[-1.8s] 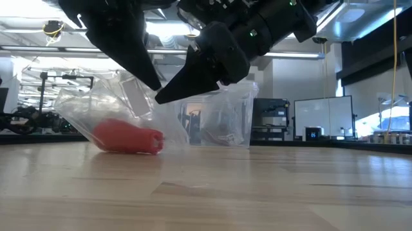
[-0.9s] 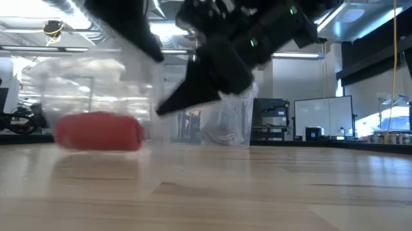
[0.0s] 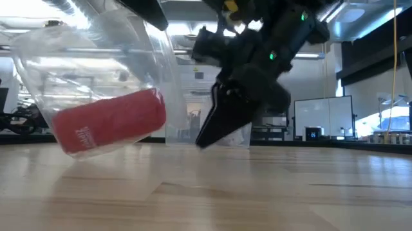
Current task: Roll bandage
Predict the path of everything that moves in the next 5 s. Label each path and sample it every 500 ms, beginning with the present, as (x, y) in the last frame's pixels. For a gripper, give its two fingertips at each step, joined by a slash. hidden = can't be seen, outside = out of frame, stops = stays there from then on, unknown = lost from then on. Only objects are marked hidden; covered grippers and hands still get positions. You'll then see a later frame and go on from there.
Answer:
clear zip bag with red bandage roll: (100, 87) (120, 98) (132, 145) stops
clear lid with black handle: (208, 87) (208, 87) (208, 87) (208, 86) (208, 86) (208, 85) (206, 84) (183, 86) (182, 87) (182, 87) (183, 83)
robot's left gripper: (168, 29)/(168, 28) (157, 30)/(156, 26) (153, 34)/(157, 32) (159, 73)/(167, 68) (160, 80)/(168, 75) (163, 88)/(171, 81) (166, 85)/(173, 80) (171, 80)/(176, 76) (171, 58)/(175, 54) (149, 68)/(146, 76) (151, 84)/(148, 96)
robot's right gripper: (196, 146)/(196, 144) (228, 63)/(226, 63) (243, 72)/(248, 75) (255, 82)/(262, 88) (252, 82)/(258, 90) (248, 86)/(255, 94) (246, 73)/(252, 83) (241, 53)/(243, 63) (241, 56)/(244, 65) (245, 66)/(248, 74) (246, 69)/(249, 75)

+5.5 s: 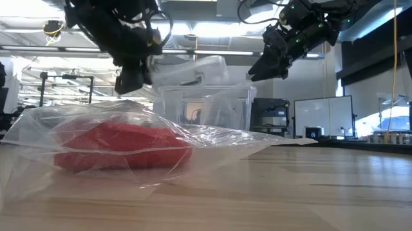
clear zip bag with red bandage roll: (132, 145) (132, 145) (132, 145) (132, 145) (154, 146) (156, 130) (158, 114) stops
clear lid with black handle: (187, 73) (174, 32) (126, 45) (87, 91) (35, 123) (47, 138) (58, 153) stops
robot's left gripper: (151, 78)/(151, 80) (144, 29)/(145, 30) (75, 20)/(74, 17) (49, 59)/(46, 54) (100, 44)/(101, 37) (136, 64)/(131, 45) (139, 153)/(140, 142) (153, 150)/(154, 138) stops
robot's right gripper: (248, 72)/(251, 79) (248, 72)/(251, 79) (256, 71)/(257, 78) (262, 69)/(263, 78) (268, 48)/(266, 60) (299, 25)/(283, 47) (266, 105)/(263, 130) (250, 93)/(254, 135) (265, 75)/(274, 124) (253, 75)/(265, 126) (209, 81)/(216, 120)

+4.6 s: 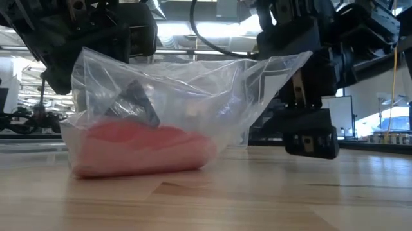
clear zip bag with red bandage roll: (162, 114) (160, 114) (189, 96) (180, 49) (209, 67) (191, 73) (178, 73) (189, 81) (200, 95) (187, 110) (185, 117)
robot's left gripper: (153, 148)/(156, 136) (153, 147)/(154, 137) (121, 94)/(110, 79) (126, 20)/(122, 12) (117, 39)/(115, 39) (113, 61)/(112, 64) stops
robot's right gripper: (246, 79)/(260, 130) (208, 82)/(211, 110) (201, 57)/(201, 58) (193, 10)/(193, 11) (206, 33)/(206, 34) (191, 36)/(191, 36) (194, 48)/(194, 48) (206, 58)/(206, 59) (202, 59)/(203, 59) (177, 78)/(177, 79) (175, 74)/(178, 77)

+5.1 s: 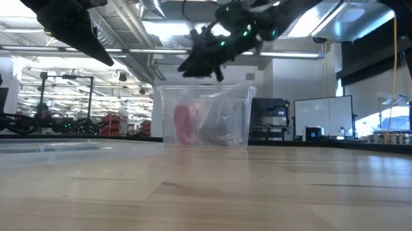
clear lid with black handle: (58, 153) (58, 153) (62, 154) (67, 155) (103, 139) (175, 87) (192, 41) (185, 38) (185, 40) (187, 44) (180, 43)
robot's left gripper: (113, 63)/(112, 63) (97, 96)/(94, 95) (77, 143)/(74, 145) (90, 153)/(84, 156) (98, 137)/(87, 139) (117, 5)/outside outside outside (138, 13)/(138, 13) outside outside
robot's right gripper: (178, 69)/(182, 74) (193, 43)/(194, 53) (156, 105)/(147, 99) (145, 160)/(139, 152) (156, 160)/(156, 160) (213, 48)/(213, 48) outside outside outside (204, 10)/outside (201, 38)/(200, 21)

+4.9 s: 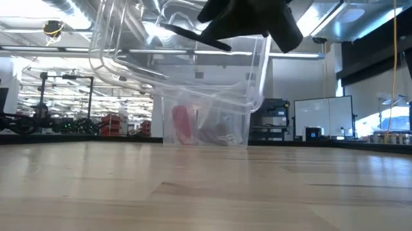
clear lid with black handle: (182, 44) (173, 42) (168, 42) (165, 37) (156, 37) (160, 35) (188, 22) (216, 10) (216, 12) (259, 6) (213, 56)
robot's right gripper: (203, 37)/(202, 19) (198, 37)/(198, 24) (199, 48)/(200, 33) (175, 45)/(182, 32) (161, 37)/(166, 33) (160, 27)/(161, 27) outside outside outside outside (209, 44)/(209, 43)

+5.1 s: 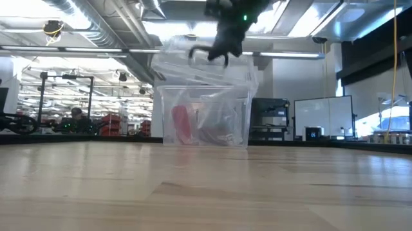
clear zip bag with red bandage roll: (184, 117) (183, 117) (181, 118) (178, 118) (174, 118) (174, 118) (173, 118) (172, 118) (171, 118) (173, 118) (175, 118)
clear lid with black handle: (204, 65) (206, 76) (203, 82) (199, 89) (196, 87) (196, 86) (196, 86) (195, 85) (194, 84) (196, 84) (198, 85)
clear plastic bin: (207, 116) (205, 116) (202, 116) (199, 116) (196, 116) (196, 116) (195, 116) (194, 116) (193, 115) (195, 115) (198, 116)
clear zip bag with dark item: (221, 119) (218, 119) (214, 119) (210, 119) (207, 119) (207, 119) (206, 119) (205, 119) (205, 119) (206, 119) (209, 119)
robot's right gripper: (209, 55)/(209, 54) (210, 74)/(211, 73) (208, 88)/(208, 88) (200, 91)/(201, 90) (197, 87)/(200, 85) (203, 74)/(208, 73) (208, 100)/(214, 100) (190, 72)/(196, 75) (165, 90)/(173, 92) (170, 86)/(177, 88) (210, 67)/(214, 69)

